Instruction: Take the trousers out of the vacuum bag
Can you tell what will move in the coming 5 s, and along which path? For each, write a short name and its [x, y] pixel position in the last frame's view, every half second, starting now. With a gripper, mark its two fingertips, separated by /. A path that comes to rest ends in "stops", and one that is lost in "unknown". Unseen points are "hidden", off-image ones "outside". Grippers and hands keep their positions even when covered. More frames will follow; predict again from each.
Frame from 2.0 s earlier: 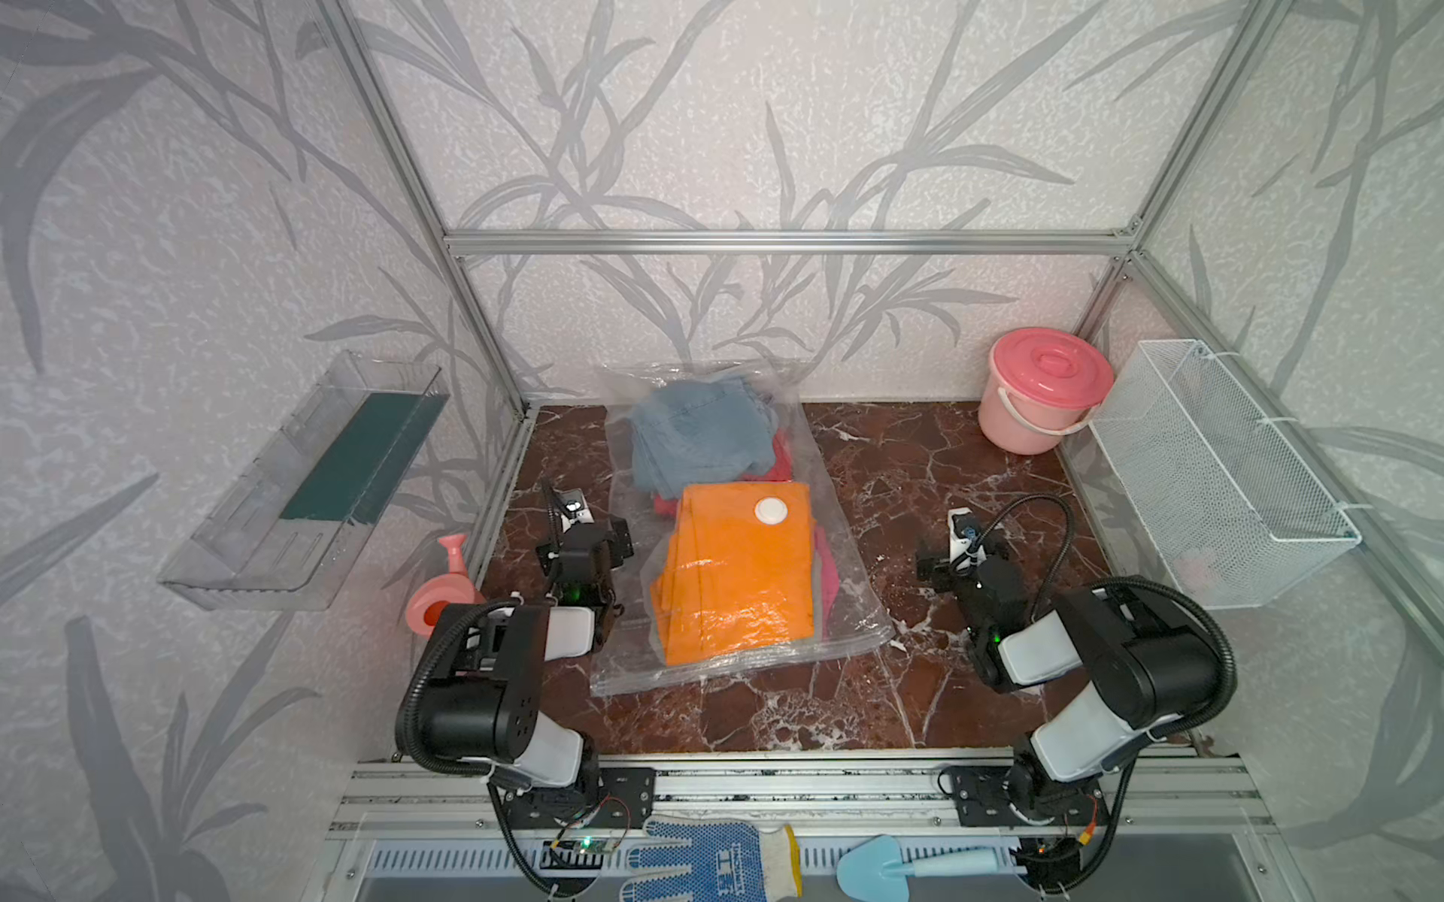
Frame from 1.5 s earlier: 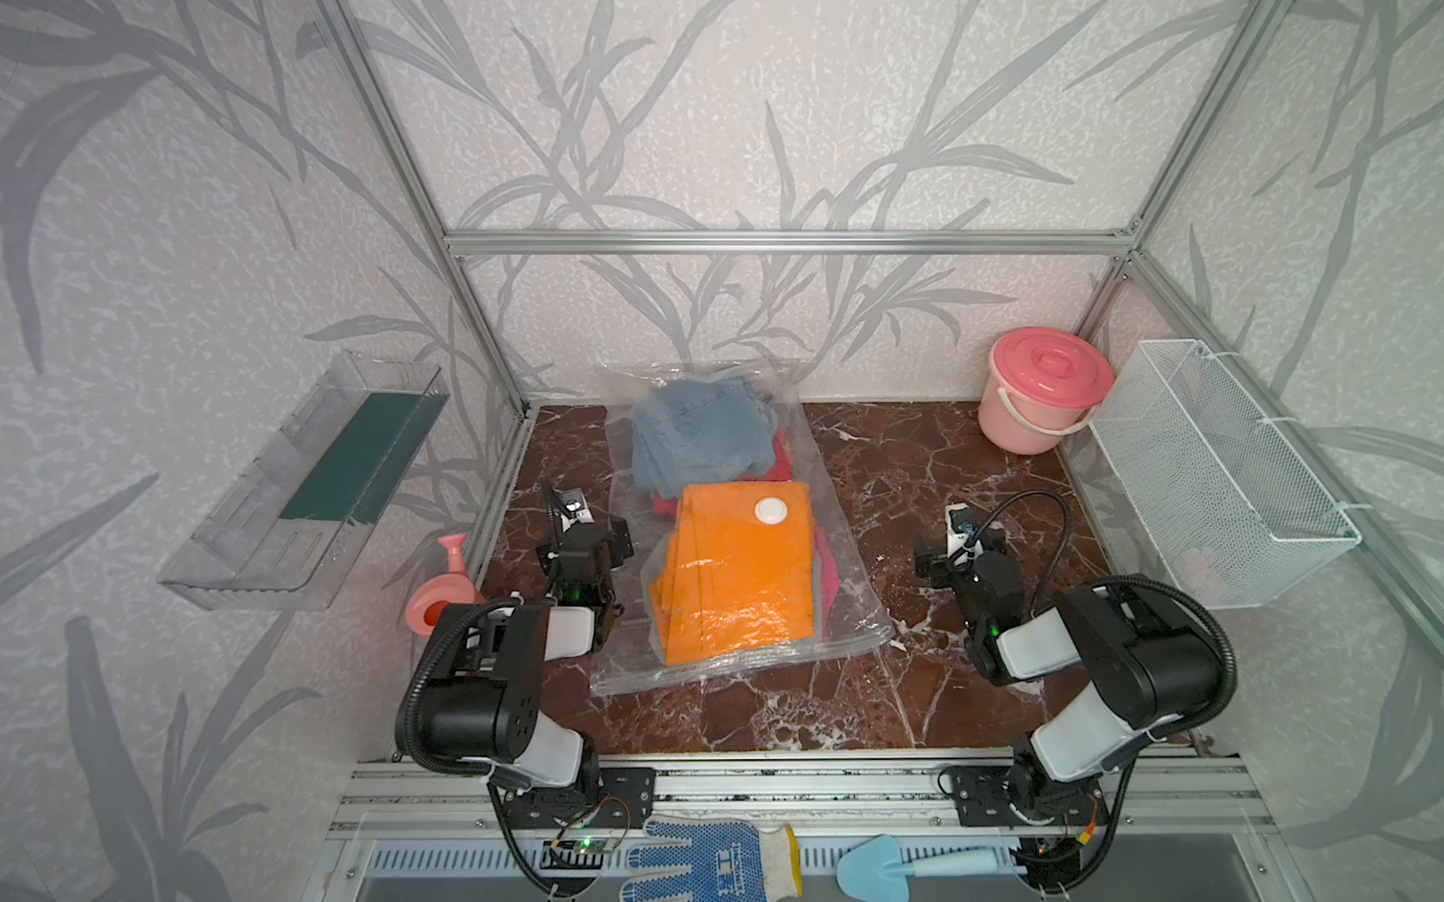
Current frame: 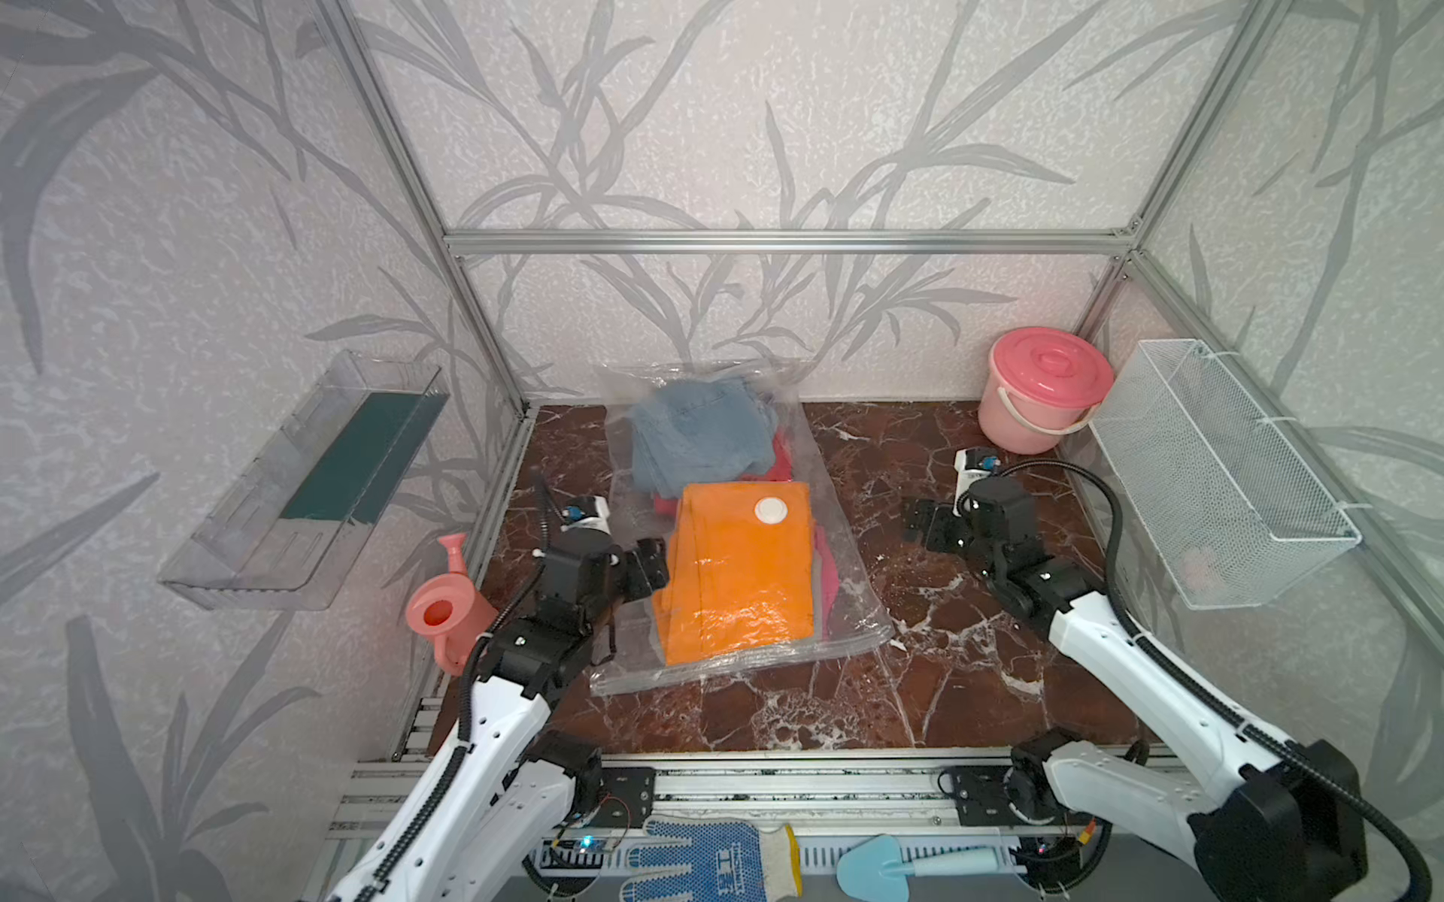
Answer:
robot's left gripper: [613, 556]/[661, 542] [687, 640]/[735, 664] [697, 667]/[743, 699] [699, 654]/[739, 676] [698, 638]/[740, 659] [726, 648]/[768, 681] [716, 626]/[752, 648] [713, 615]/[753, 639] [703, 614]/[747, 639] [681, 620]/[731, 643] [708, 615]/[728, 624]
robot's right gripper: [900, 502]/[956, 509] [897, 524]/[952, 533] [897, 532]/[951, 543] [900, 537]/[953, 549] [901, 542]/[953, 555] [904, 547]/[956, 561] [907, 550]/[958, 565] [906, 558]/[956, 574] stops

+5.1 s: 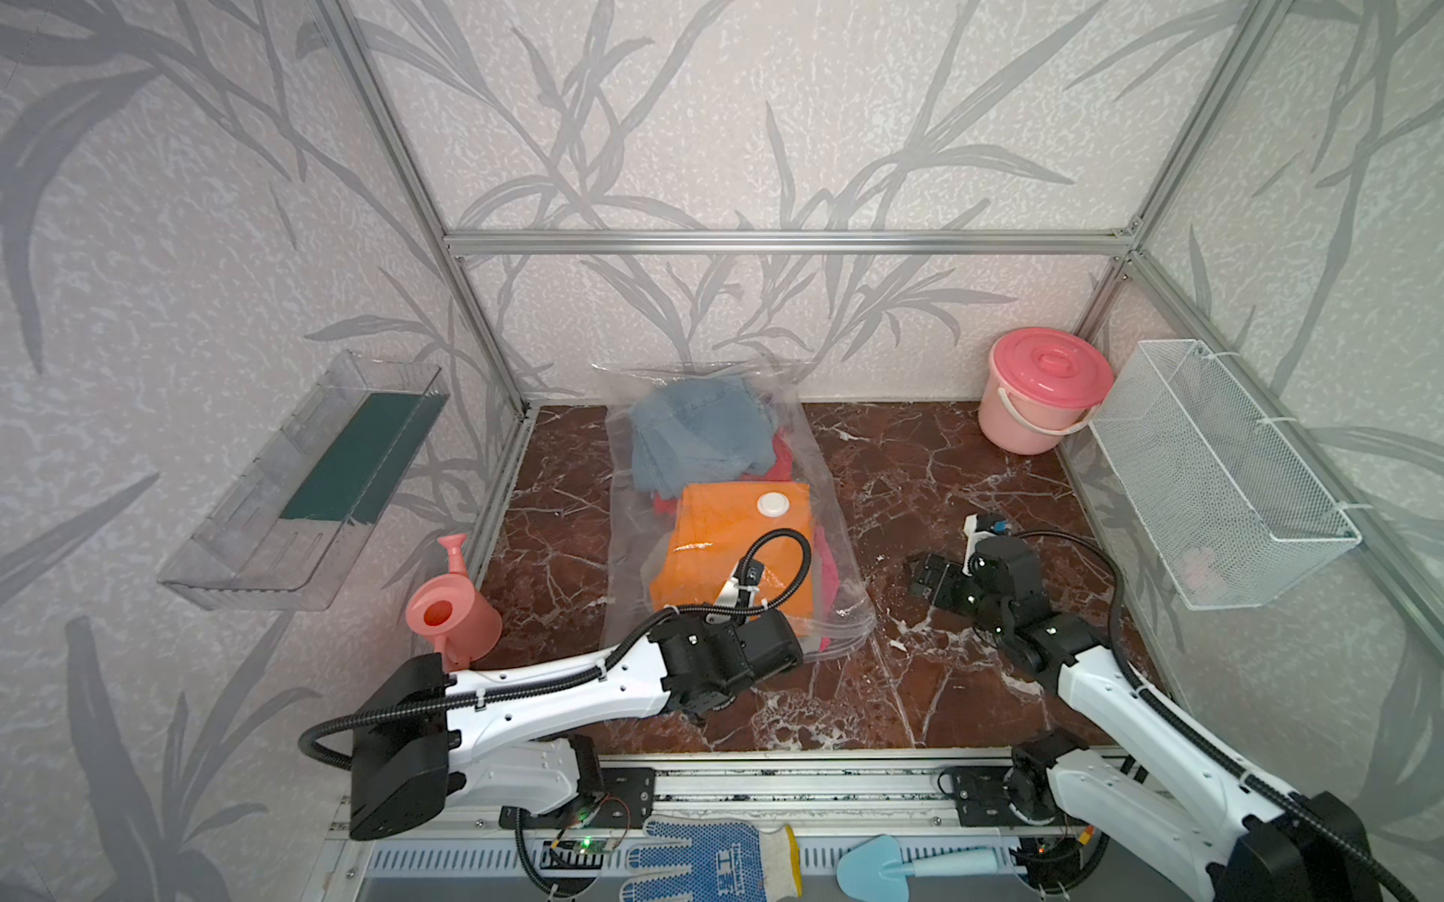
robot's left gripper: [711, 612]/[728, 619] [729, 596]/[730, 597] [751, 574]/[753, 575] [754, 569]/[755, 570] [755, 567]/[756, 568] [750, 567]/[752, 567] stops
robot's right gripper: [905, 562]/[954, 579] [872, 591]/[914, 601] [823, 652]/[855, 647] [790, 654]/[824, 653] [776, 633]/[808, 639] [755, 615]/[784, 618] [763, 624]/[792, 629] [759, 616]/[786, 622] [759, 595]/[793, 601] [778, 617]/[815, 625] [771, 611]/[808, 618]

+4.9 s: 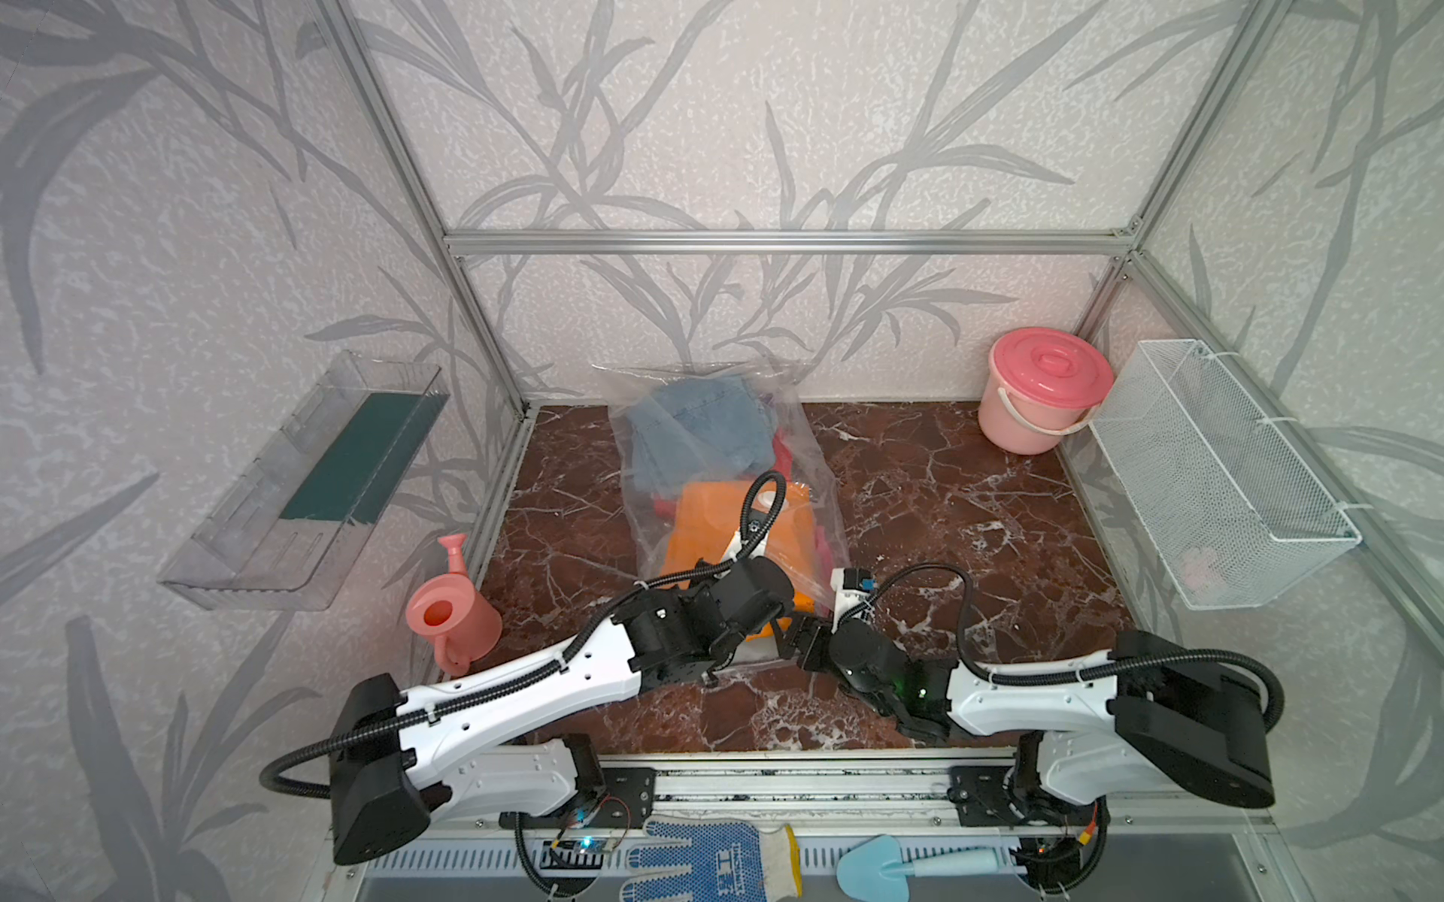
robot's right gripper: [772, 613]/[808, 621] [759, 596]/[795, 600] [759, 611]/[794, 619] [754, 621]/[786, 629] [753, 609]/[791, 615] [752, 607]/[789, 613] [739, 605]/[776, 609] [745, 627]/[782, 632] [735, 635]/[770, 641] [720, 618]/[752, 627] [718, 602]/[749, 611]

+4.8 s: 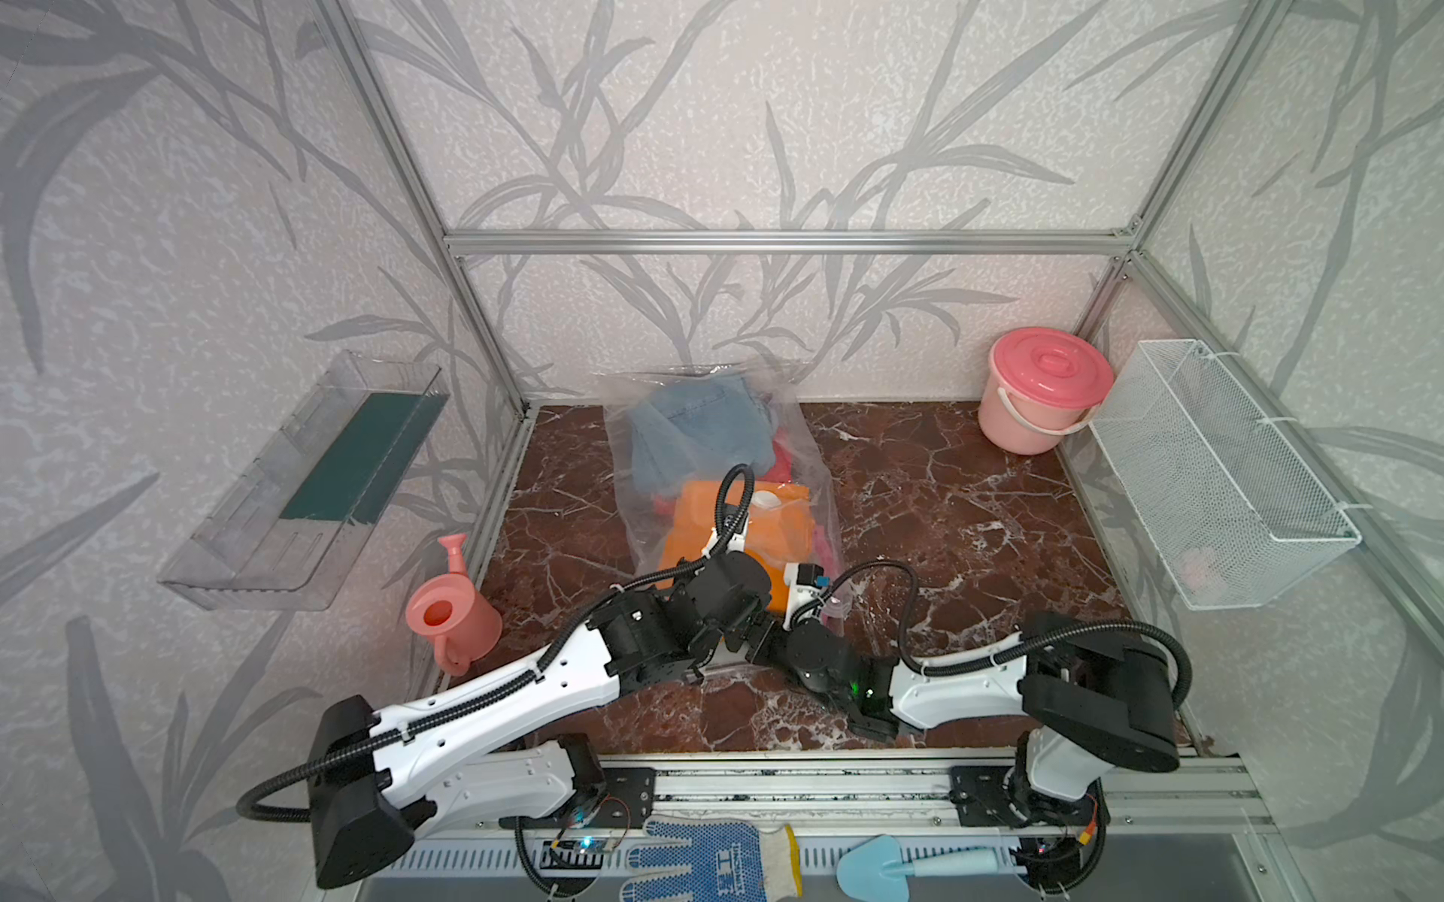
folded orange trousers: [738, 557] [738, 557] [738, 557] [738, 559] [738, 565] [738, 576] [740, 584] [740, 580] [740, 596] [742, 596] [746, 617]
robot's right gripper: [717, 603]/[749, 611] [723, 605]/[755, 616] [728, 589]/[758, 600] [723, 585]/[754, 595] [736, 577]/[752, 583] [746, 591]/[755, 593] [742, 609]/[763, 616] [744, 591]/[753, 594] [750, 614]/[759, 616] [752, 606]/[760, 608] [757, 636]/[766, 636]

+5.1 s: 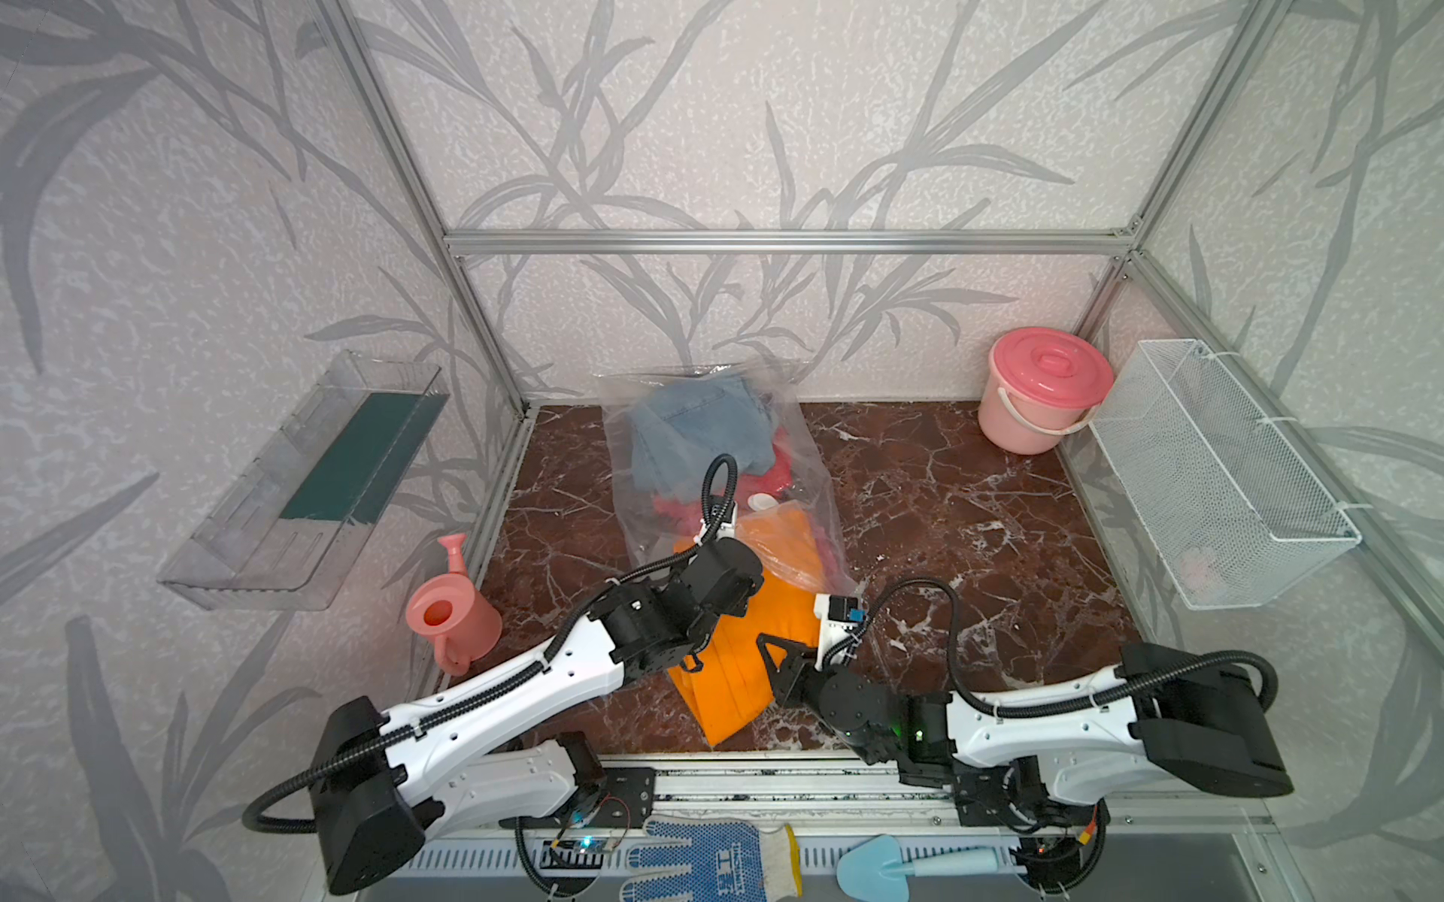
folded orange trousers: [747, 622] [769, 670] [786, 660] [833, 595] [864, 533] [872, 505] [864, 462] [870, 477] [894, 511] [906, 518] [896, 504]
robot's left gripper: [724, 555]/[726, 555] [723, 553]/[725, 553] [718, 547]/[720, 547] [716, 546]/[717, 546] [707, 556]/[708, 556] [702, 557]/[704, 557] stops
robot's right gripper: [759, 640]/[767, 640] [782, 664]/[791, 661] [801, 634]/[811, 628] [840, 577]/[851, 569] [871, 483]/[883, 482] [882, 466]/[893, 467] [857, 412]/[868, 415] [876, 459]/[885, 462] [915, 532]/[924, 537] [920, 541]/[947, 564] [921, 550]/[928, 556]

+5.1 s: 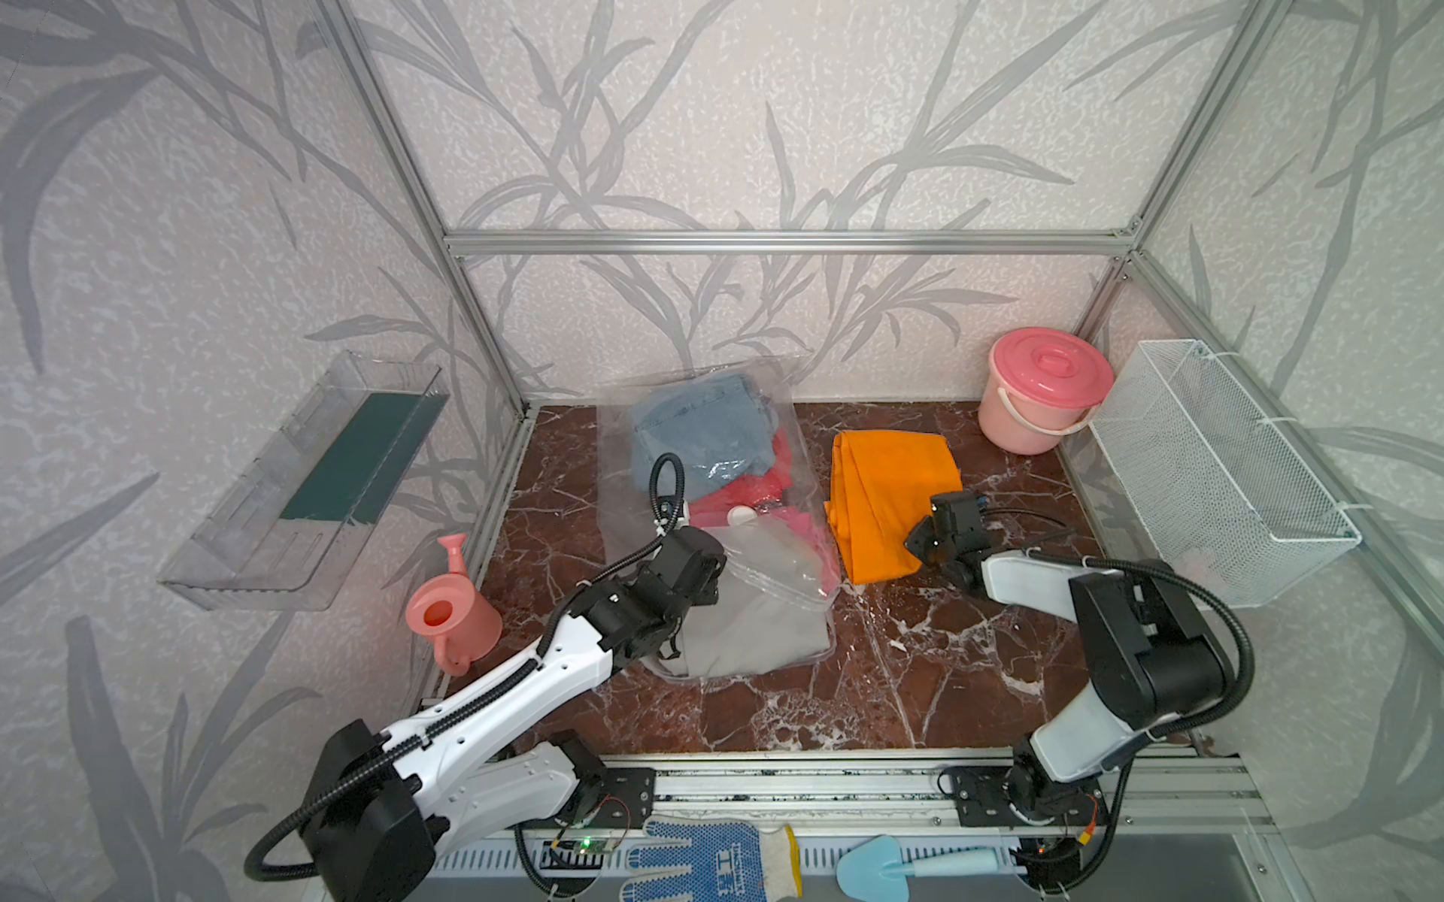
robot's right gripper: [913, 538]/[920, 543] [891, 501]/[918, 523] [915, 498]/[956, 521] [889, 492]/[932, 505] [884, 496]/[927, 506] [819, 496]/[862, 489] [815, 505]/[853, 497] [828, 503]/[848, 498] [839, 467]/[845, 466] [856, 504]/[861, 502] [858, 546]/[864, 545]

